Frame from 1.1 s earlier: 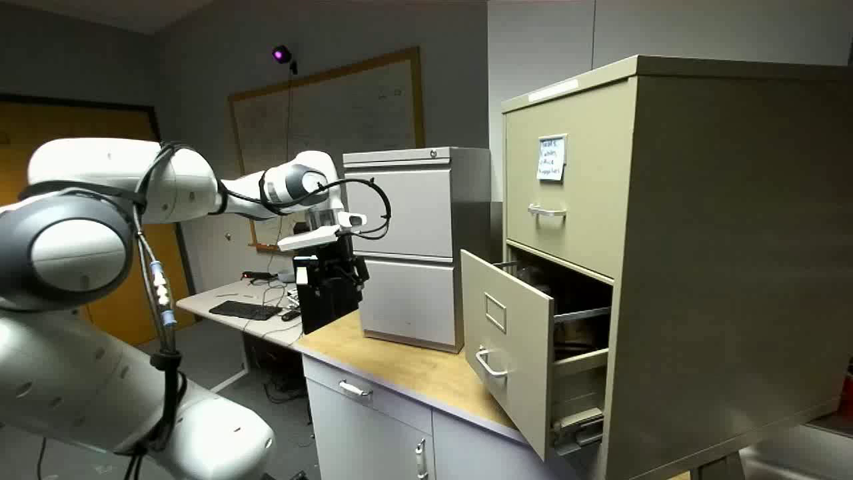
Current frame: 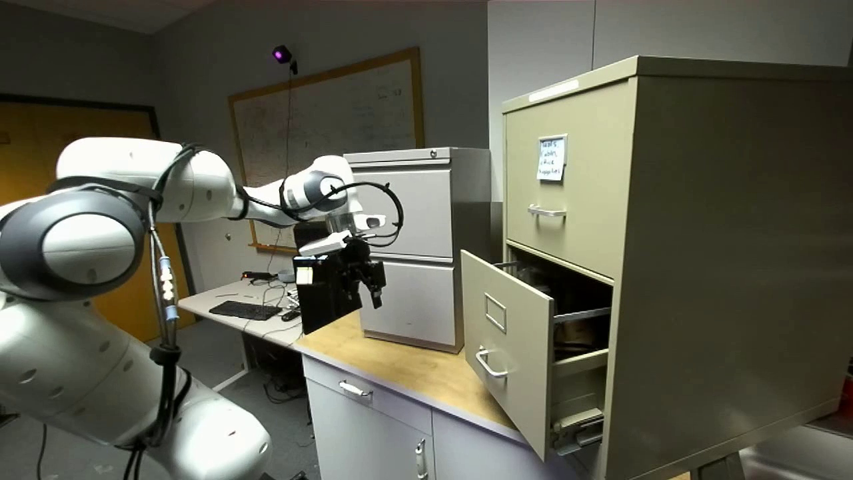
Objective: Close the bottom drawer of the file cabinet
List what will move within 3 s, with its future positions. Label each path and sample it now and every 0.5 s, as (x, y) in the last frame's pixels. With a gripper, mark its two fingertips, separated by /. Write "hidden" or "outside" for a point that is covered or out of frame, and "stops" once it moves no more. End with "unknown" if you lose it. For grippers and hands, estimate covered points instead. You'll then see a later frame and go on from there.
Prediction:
beige file cabinet drawer: (528, 345) (528, 345) (528, 345) (531, 344) (541, 341) (555, 336) (556, 336)
black robot gripper: (377, 307)/(359, 305) (408, 305)/(396, 303) (439, 303)/(432, 300) (467, 300)/(464, 297) (486, 296)/(485, 292) (505, 293)/(504, 290) (508, 293)/(506, 289)

